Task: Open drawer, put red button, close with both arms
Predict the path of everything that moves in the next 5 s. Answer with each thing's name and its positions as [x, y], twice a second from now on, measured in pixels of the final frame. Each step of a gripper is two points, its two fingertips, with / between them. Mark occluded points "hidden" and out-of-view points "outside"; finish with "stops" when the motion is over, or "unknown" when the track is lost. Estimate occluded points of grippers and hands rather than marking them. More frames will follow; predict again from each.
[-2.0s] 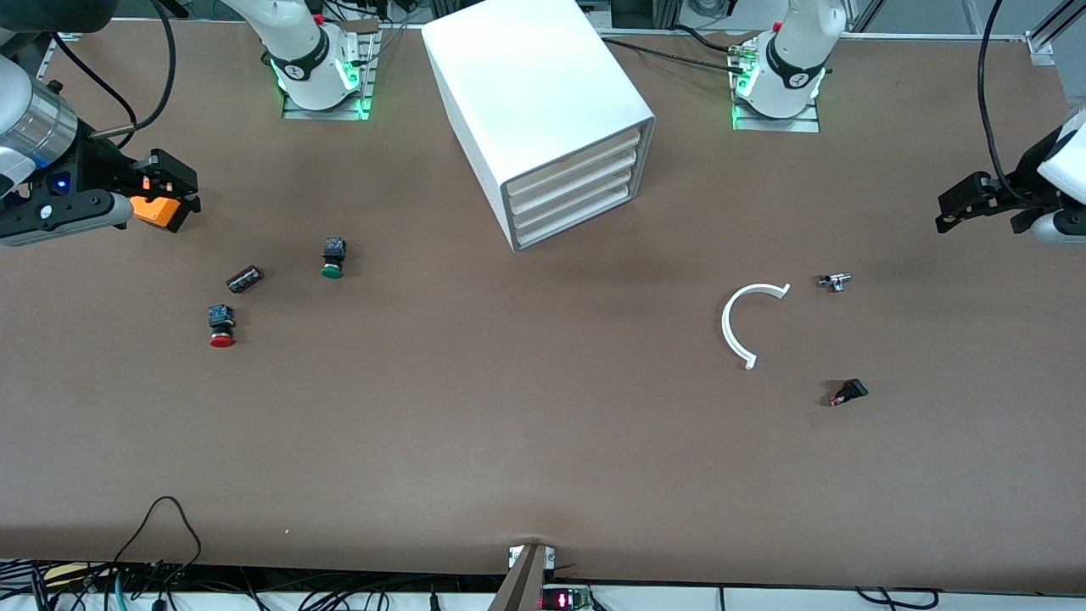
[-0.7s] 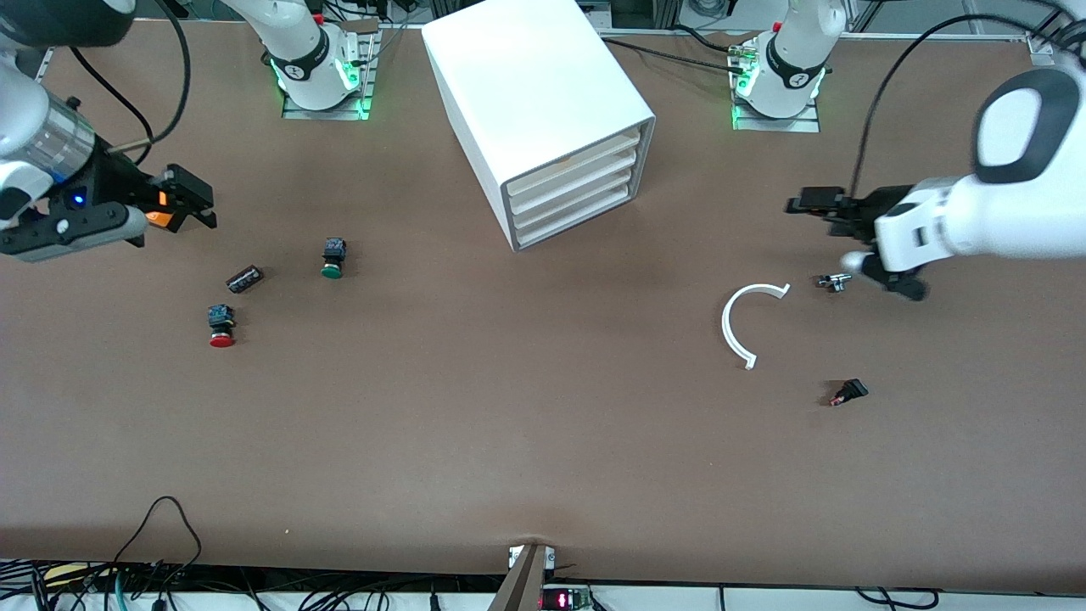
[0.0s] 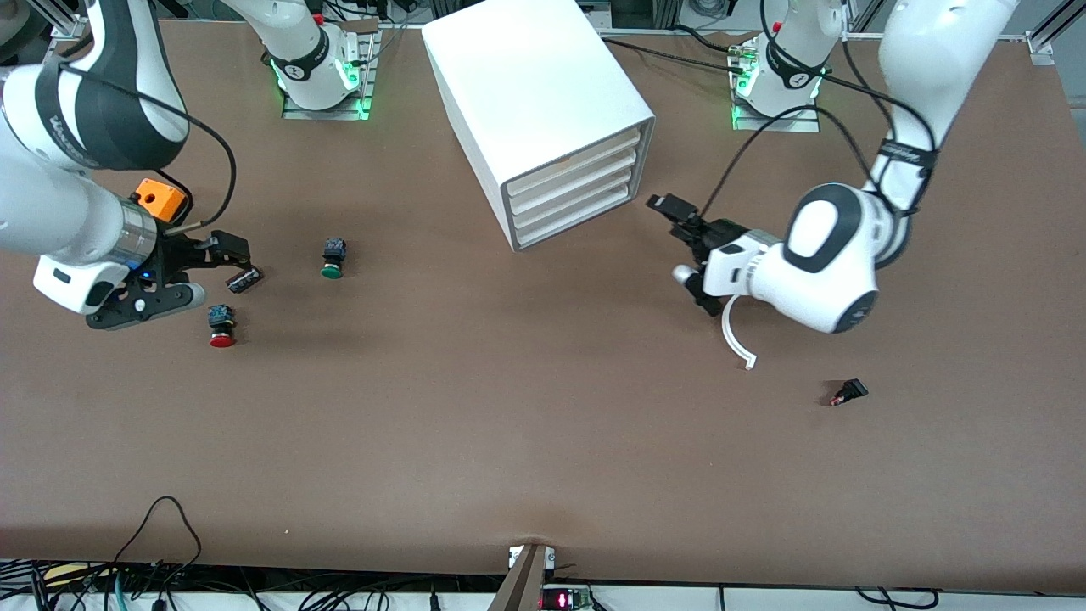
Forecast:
red push button: [221, 326] [221, 326] [221, 326] [221, 326] [221, 326] [221, 326] [221, 326] [220, 326] [218, 333] [239, 336] [342, 308]
white drawer: [548, 126] [548, 126] [548, 126] [548, 126] [548, 126] [548, 126] [555, 141] [565, 164] [575, 183] stops
robot's left gripper: [652, 201]/[673, 228] [603, 191]/[616, 216] [583, 178]/[588, 198] [563, 171]/[564, 186] [560, 175]/[560, 179] [560, 177]/[560, 181] [565, 193]/[566, 195] [573, 217]/[574, 219] [584, 240]/[586, 242] [592, 239]/[598, 243] [619, 245]/[629, 241]
robot's right gripper: [188, 280]/[245, 264] [207, 273]/[261, 259] [208, 287]/[259, 271] [174, 316]/[222, 296] [189, 335]/[234, 316] [183, 330]/[226, 311] [198, 321]/[232, 306] [206, 318]/[225, 310] [206, 325]/[224, 315] [219, 331]/[239, 319] [322, 304]/[343, 295]

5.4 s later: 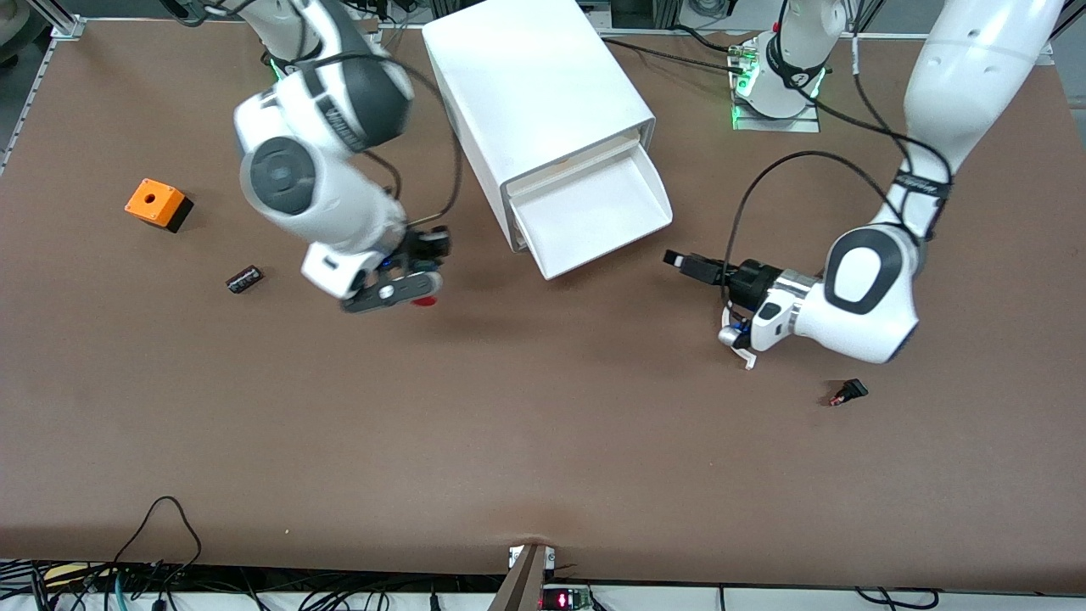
red push button: [423, 285] [532, 240] [575, 232] [579, 230] [582, 226] [584, 226] [581, 222] [566, 198] [553, 177] hidden [551, 168]
white drawer: [579, 190] [579, 190] [579, 190] [579, 190] [579, 190] [579, 190] [577, 186] [563, 160] [551, 134] [548, 126] [548, 126]
robot's left gripper: [666, 255]/[689, 259] [734, 253]/[775, 270] [794, 272]/[848, 291] [791, 279]/[851, 286] [717, 273]/[771, 257] [656, 291]/[700, 270] [591, 280]/[633, 260] [556, 243]/[598, 227] [538, 221]/[579, 207] [534, 217]/[576, 204] [583, 275]/[627, 262]
robot's right gripper: [415, 265]/[438, 259] [526, 221]/[549, 219] [567, 217]/[589, 217] [574, 215]/[595, 219] [569, 210]/[608, 218] [516, 234]/[570, 240] [388, 267]/[451, 261] [227, 262]/[290, 242] [132, 220]/[196, 197] [122, 222]/[188, 200] [117, 224]/[184, 202]

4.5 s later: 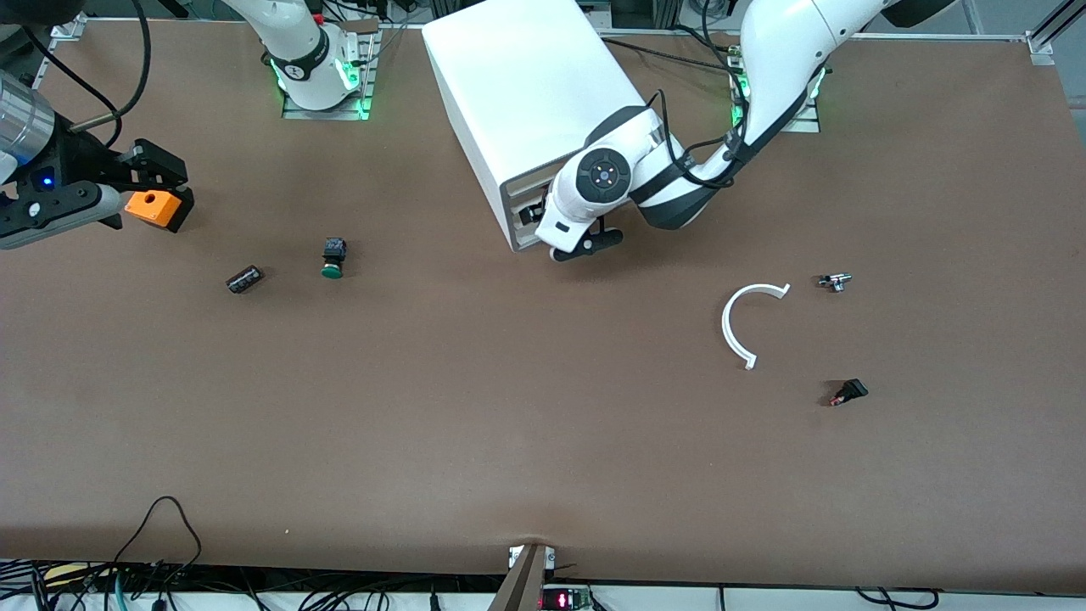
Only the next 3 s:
robot's left gripper: [534, 217]/[576, 204] [582, 274]/[626, 261] [655, 294]/[704, 287] [795, 272]/[853, 269] [876, 245]/[939, 242] [921, 234]/[986, 230] [930, 244]/[996, 240]
robot's right gripper: [123, 222]/[188, 200] [117, 224]/[184, 202] [112, 224]/[179, 203] [108, 230]/[175, 209] [103, 235]/[171, 216] stops

